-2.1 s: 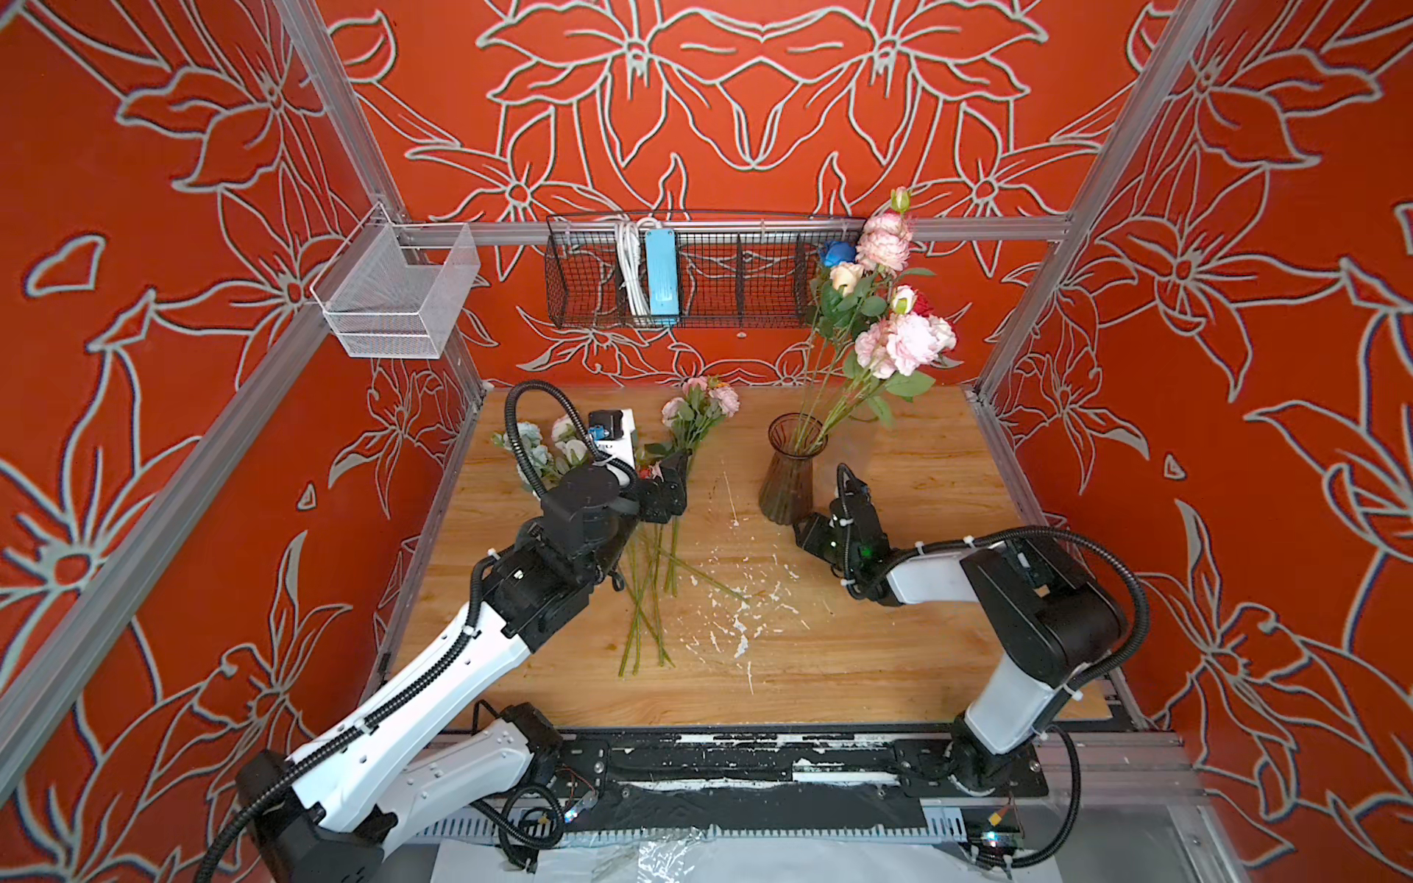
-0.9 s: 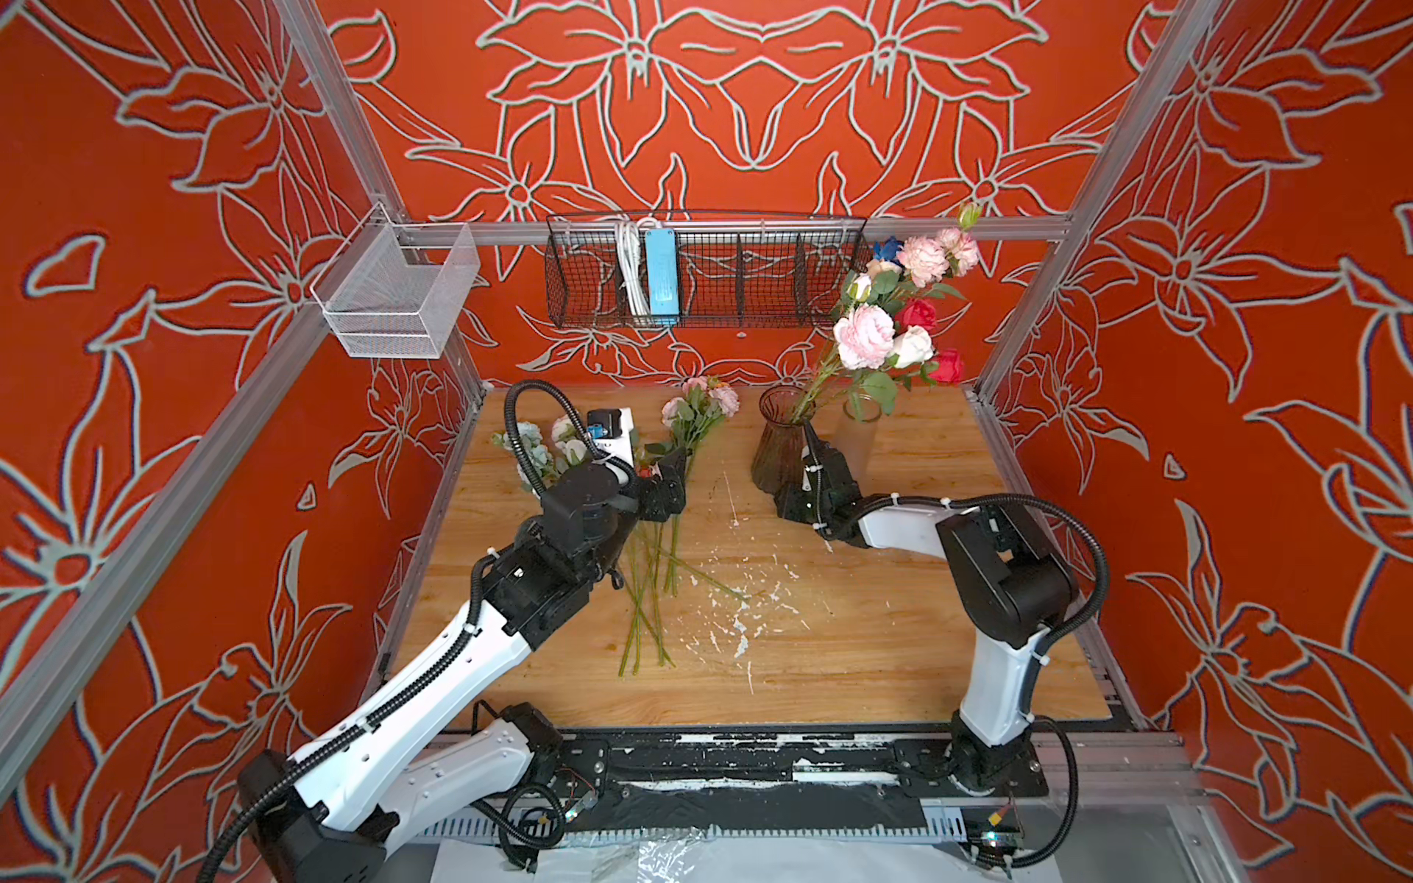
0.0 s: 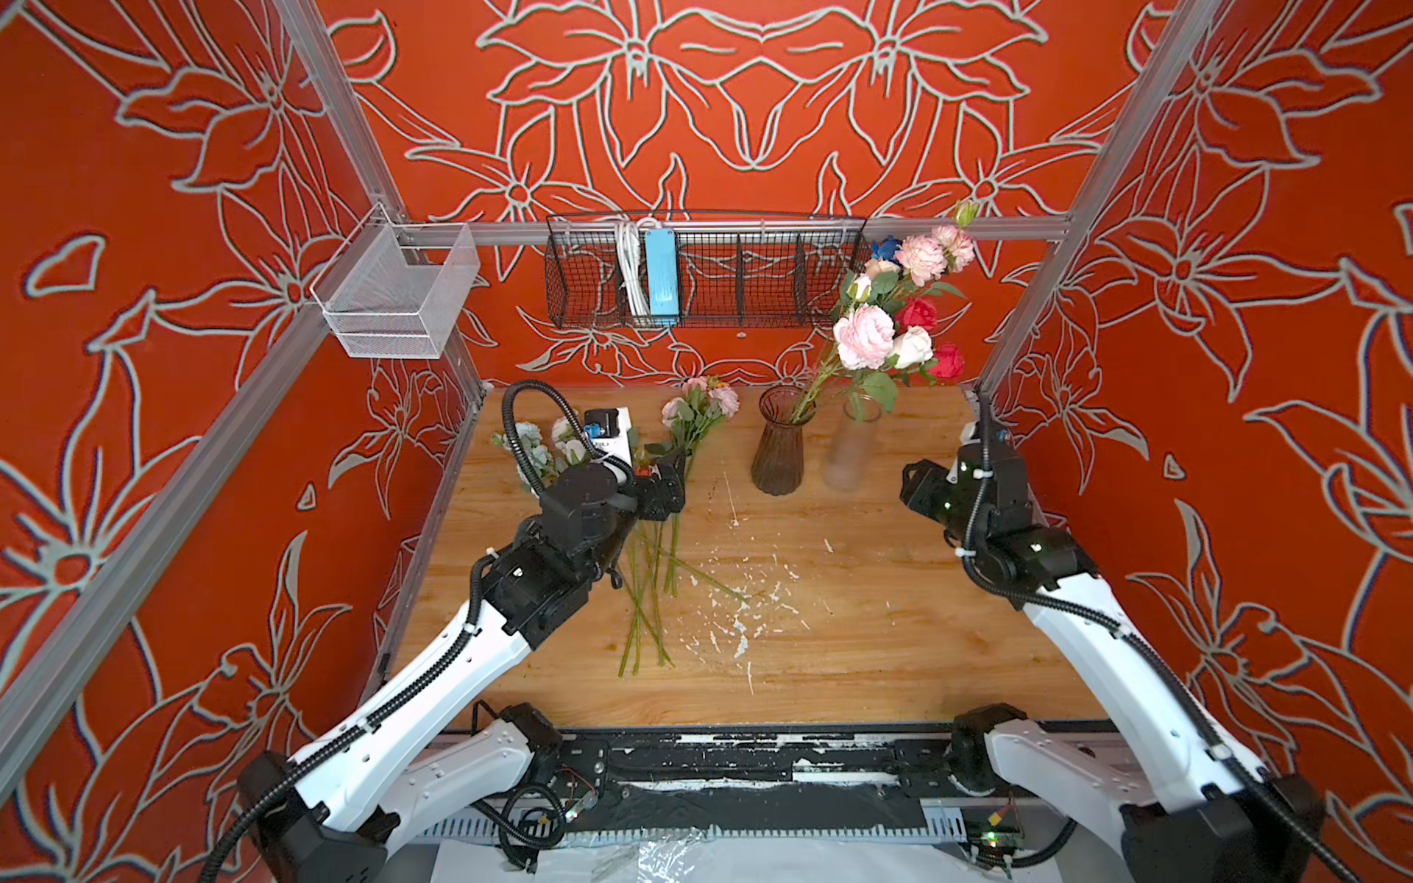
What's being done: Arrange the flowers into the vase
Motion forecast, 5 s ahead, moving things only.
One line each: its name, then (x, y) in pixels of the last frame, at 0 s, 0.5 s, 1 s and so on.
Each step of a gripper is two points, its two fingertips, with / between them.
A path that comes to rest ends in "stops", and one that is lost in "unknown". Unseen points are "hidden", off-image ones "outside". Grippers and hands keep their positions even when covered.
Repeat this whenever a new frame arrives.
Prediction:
frosted glass vase: (850, 441) (850, 441) (850, 441) (850, 441) (849, 441) (862, 458) (880, 500) (836, 542) (820, 546) (803, 551) (790, 554)
robot's right gripper: (907, 469)/(935, 482) (885, 407)/(912, 422) (871, 403)/(892, 415) (871, 406)/(881, 412) (877, 410)/(882, 412) (898, 436)/(903, 439) (934, 477)/(940, 479) (861, 527)/(867, 527) (817, 533)/(823, 531) (803, 523)/(821, 517) (836, 508)/(859, 502)

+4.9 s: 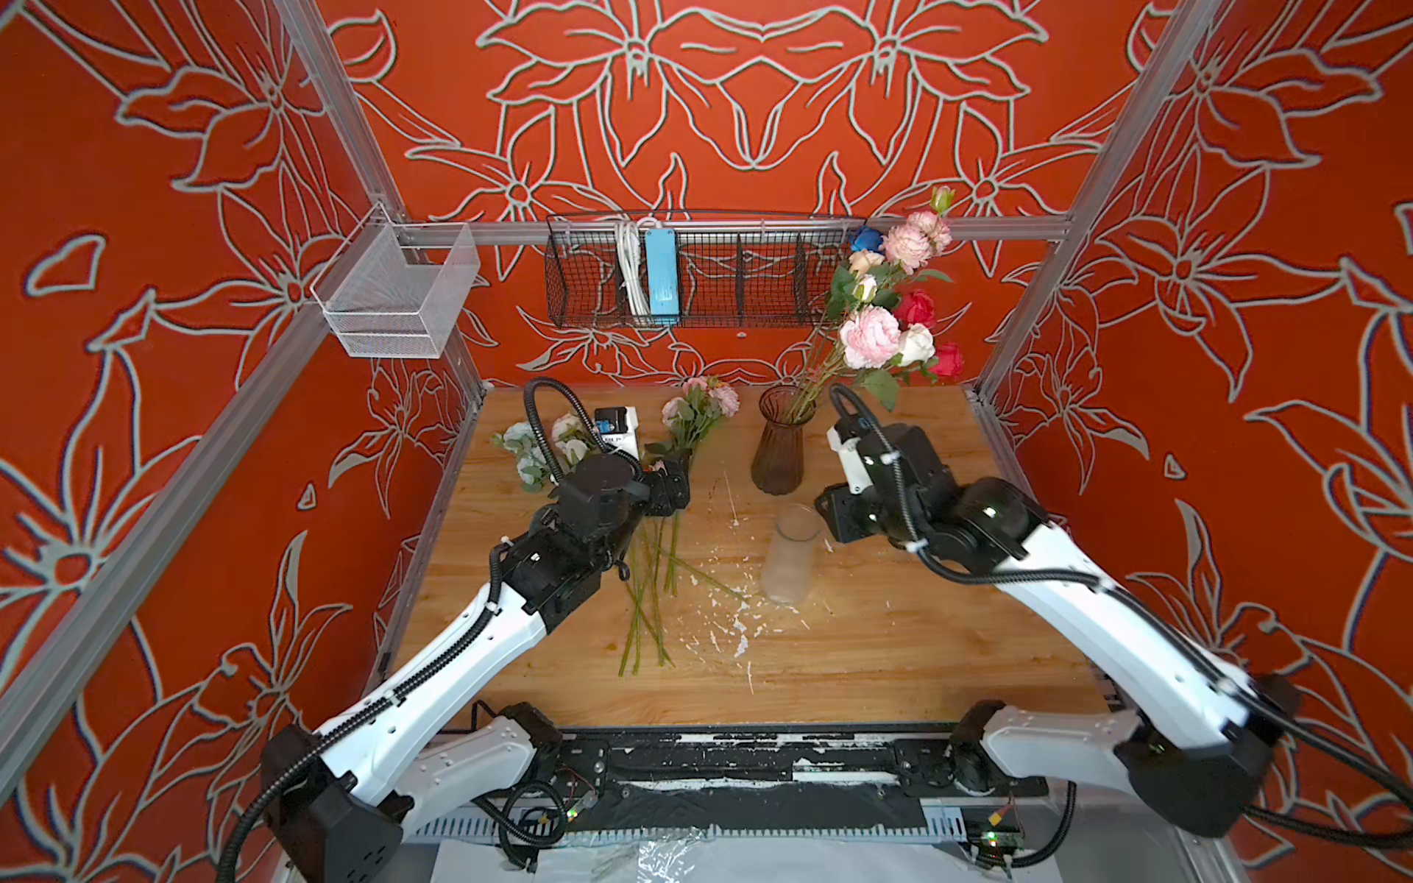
light pink peony stem: (654, 536) (654, 536) (654, 536) (654, 536) (652, 525) (648, 507) (649, 522) (656, 550) stops
leafy pink and cream rose stem: (609, 508) (609, 508) (609, 508) (609, 508) (619, 500) (642, 487) (656, 493) (660, 503) stops
robot's left gripper: (635, 453)/(686, 452) (605, 508)/(630, 490) (646, 512)/(672, 508) (646, 531)/(659, 532) (654, 531)/(657, 531) (663, 485)/(665, 485) (661, 514)/(666, 514) (661, 521)/(681, 520) (653, 530)/(679, 528) (669, 534)/(688, 536) (676, 546)/(686, 548)
robot's right gripper: (817, 505)/(839, 500) (849, 576)/(868, 573) (852, 592)/(870, 590) (857, 593)/(874, 592) (861, 595)/(877, 594) (861, 592)/(877, 591) (861, 590)/(876, 589) (862, 590)/(878, 589) (861, 594)/(890, 593) (872, 594)/(895, 595) (874, 596)/(896, 596)

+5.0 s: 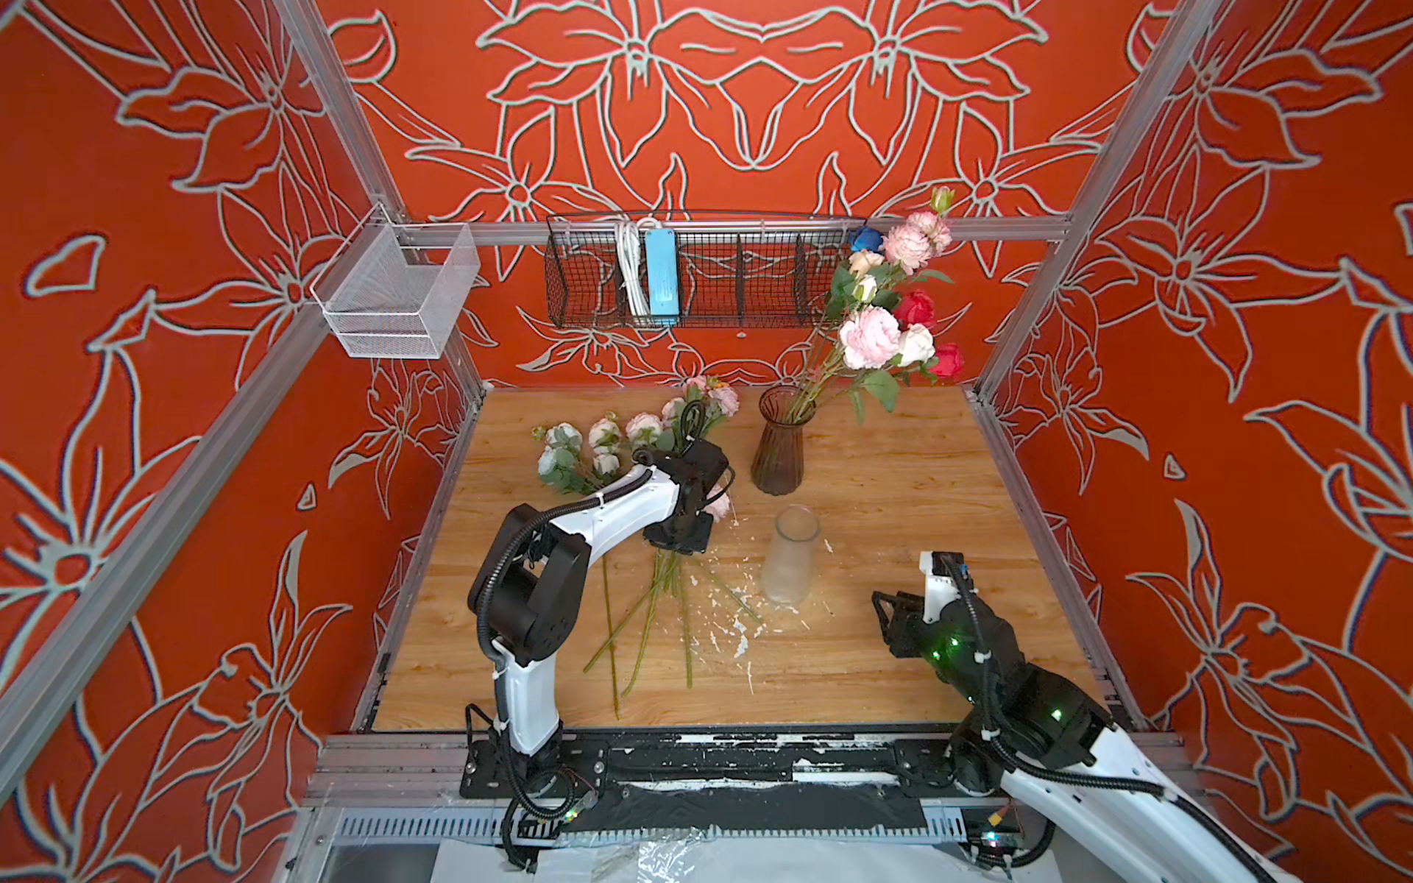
orange-red rose: (662, 561) (662, 561) (661, 557) (659, 558) (664, 533) (676, 490) (666, 528) (663, 501) (708, 394) (765, 377) (787, 425)
light pink peony stem: (662, 554) (668, 554) (680, 556) (688, 562) (684, 513) (673, 426) (704, 524) (704, 543) stops
robot's left gripper: (676, 546)/(686, 548) (680, 549)/(682, 550) (683, 525)/(685, 525) (684, 530)/(700, 533) (701, 554)/(702, 554) (672, 471)/(674, 471) (671, 506)/(674, 505) (663, 497)/(665, 496) (724, 418)/(725, 419) (773, 389)/(775, 391) (806, 445)/(808, 446)
robot's right gripper: (874, 596)/(896, 596) (879, 595)/(900, 596) (881, 595)/(902, 596) (881, 595)/(903, 596) (881, 595)/(903, 596) (881, 595)/(903, 596) (881, 595)/(903, 596) (880, 596)/(902, 596) (869, 569)/(892, 569) (876, 539)/(902, 541) (876, 550)/(902, 552)

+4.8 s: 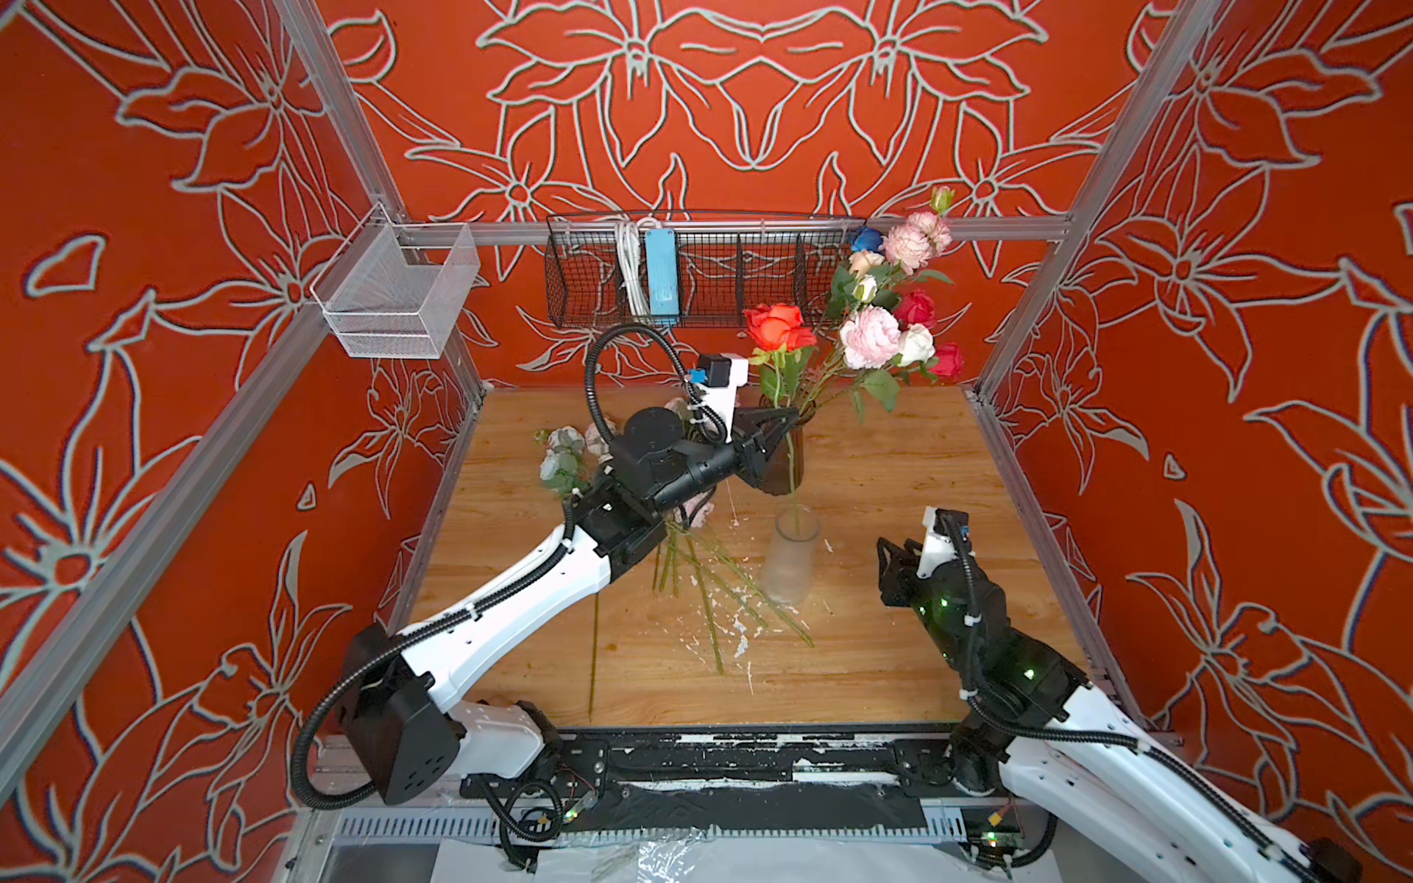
orange-red rose: (784, 397) (793, 466) (816, 466) stops
light pink peony stem: (704, 543) (704, 543) (704, 543) (704, 543) (704, 543) (709, 539) (709, 539) (706, 519) (662, 424) (714, 380) (741, 371)
robot's left gripper: (795, 412)/(797, 414) (793, 459)/(816, 470) (694, 461)/(741, 468) (654, 531)/(680, 517) (700, 548)/(719, 531) (712, 543)/(722, 535) (720, 535)/(724, 532) (719, 514)/(720, 513) (685, 440)/(687, 440) (740, 396)/(742, 397) (764, 392)/(766, 393)

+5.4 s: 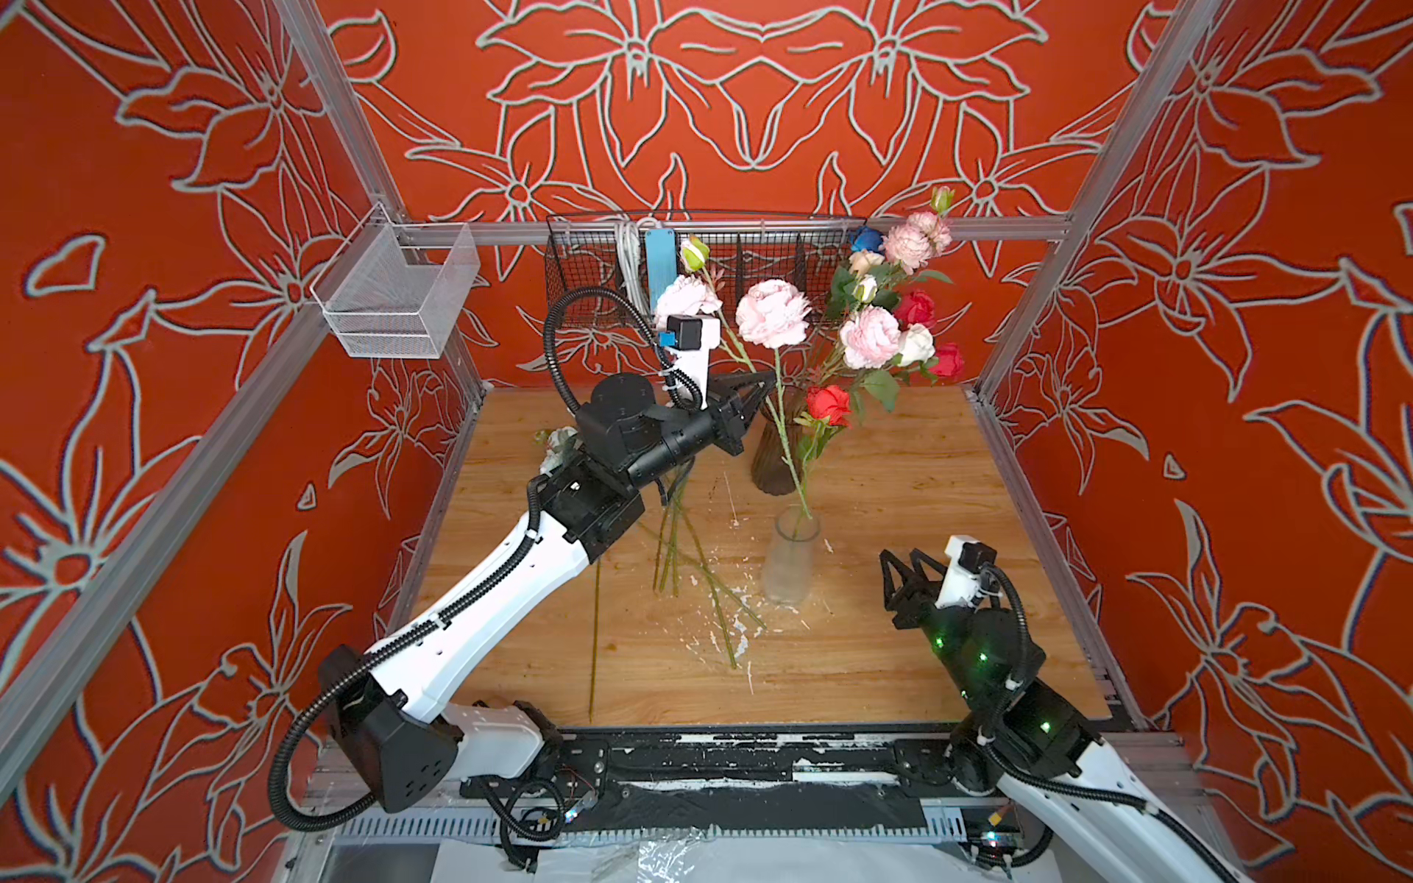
light pink peony stem: (748, 360) (767, 414) (787, 454) (790, 461) stops
pale blue flower stem: (614, 499) (614, 499) (614, 499) (614, 499) (614, 499) (619, 499) (598, 467) (634, 387) (742, 260) (846, 221) (874, 320)
robot's left gripper: (772, 376)/(774, 377) (780, 445)/(782, 446) (752, 462)/(784, 473) (641, 496)/(679, 488) (626, 538)/(649, 516) (645, 520)/(648, 517) (631, 485)/(632, 484) (645, 457)/(647, 456) (769, 404)/(772, 406) (845, 362)/(847, 365) (847, 426)/(849, 428)

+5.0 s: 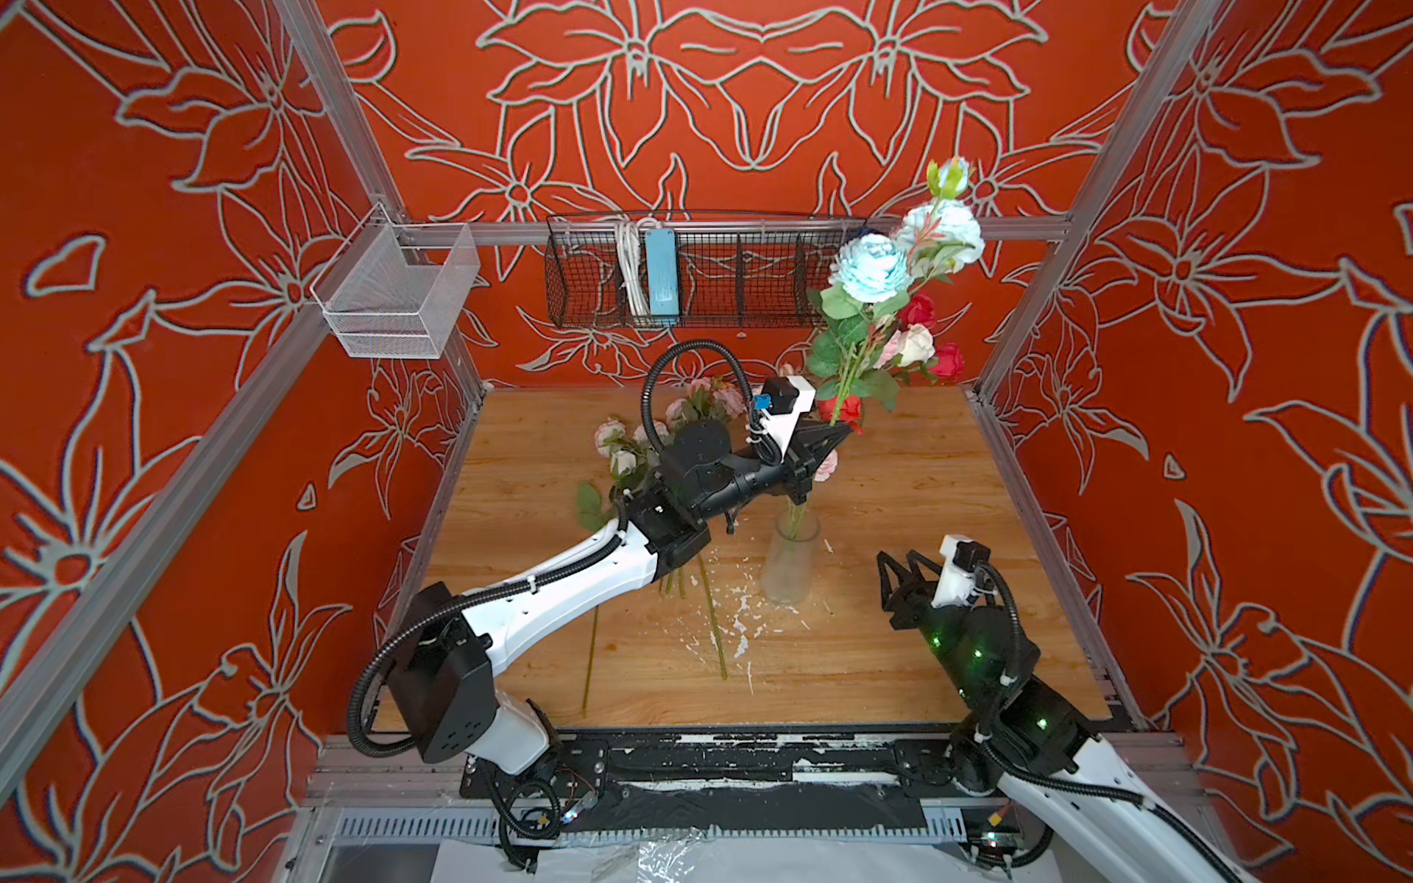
pale blue flower stem: (874, 320) (865, 393) (892, 398) stops
leafy pink and cream rose stem: (673, 506) (673, 506) (673, 506) (673, 506) (673, 506) (673, 506) (673, 505) (674, 491) (695, 435) (795, 348) (894, 260)
robot's left gripper: (847, 426)/(849, 428) (829, 455)/(836, 463) (815, 455)/(824, 463) (752, 449)/(769, 462) (619, 512)/(646, 499) (662, 488)/(684, 474) (672, 491)/(676, 489) (670, 471)/(672, 469) (707, 432)/(710, 432) (827, 382)/(829, 385) (908, 356)/(910, 360)
robot's right gripper: (880, 554)/(908, 553) (877, 555)/(905, 554) (877, 555)/(905, 554) (877, 555)/(905, 554) (871, 557)/(899, 557) (872, 555)/(900, 554) (873, 554)/(901, 553) (873, 554)/(901, 553) (875, 552)/(903, 552) (847, 564)/(879, 553) (840, 571)/(870, 557)

